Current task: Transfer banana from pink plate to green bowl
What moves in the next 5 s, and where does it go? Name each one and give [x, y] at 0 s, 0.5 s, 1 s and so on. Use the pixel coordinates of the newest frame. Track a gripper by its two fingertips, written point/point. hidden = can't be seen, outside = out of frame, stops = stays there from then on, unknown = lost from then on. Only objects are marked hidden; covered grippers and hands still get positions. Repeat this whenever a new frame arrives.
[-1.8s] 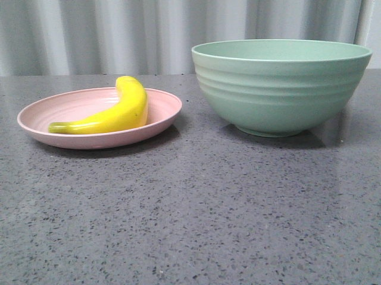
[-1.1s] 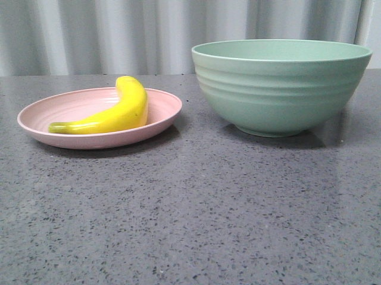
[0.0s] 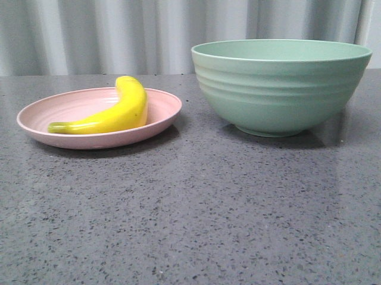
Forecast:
left black gripper: outside outside outside outside outside outside outside outside [77, 53]/[32, 54] [114, 86]/[70, 88] [142, 117]/[99, 116]

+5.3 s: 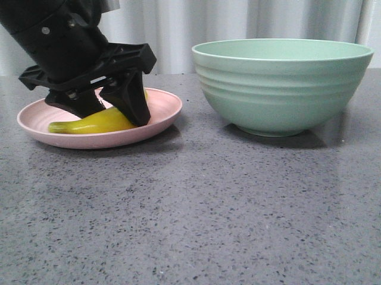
yellow banana: [113, 113] [108, 113] [123, 80] [138, 47] [152, 13] [167, 27] [214, 26] [273, 32] [264, 62] [264, 64] [266, 65]
left black gripper: [143, 125]/[101, 120] [139, 126]/[102, 118] [160, 92]/[120, 81] [182, 58]/[138, 44] [203, 23]/[156, 7] [210, 24]/[161, 16] [216, 18]/[159, 20] [215, 6]/[155, 17] [214, 1]/[157, 13] outside outside

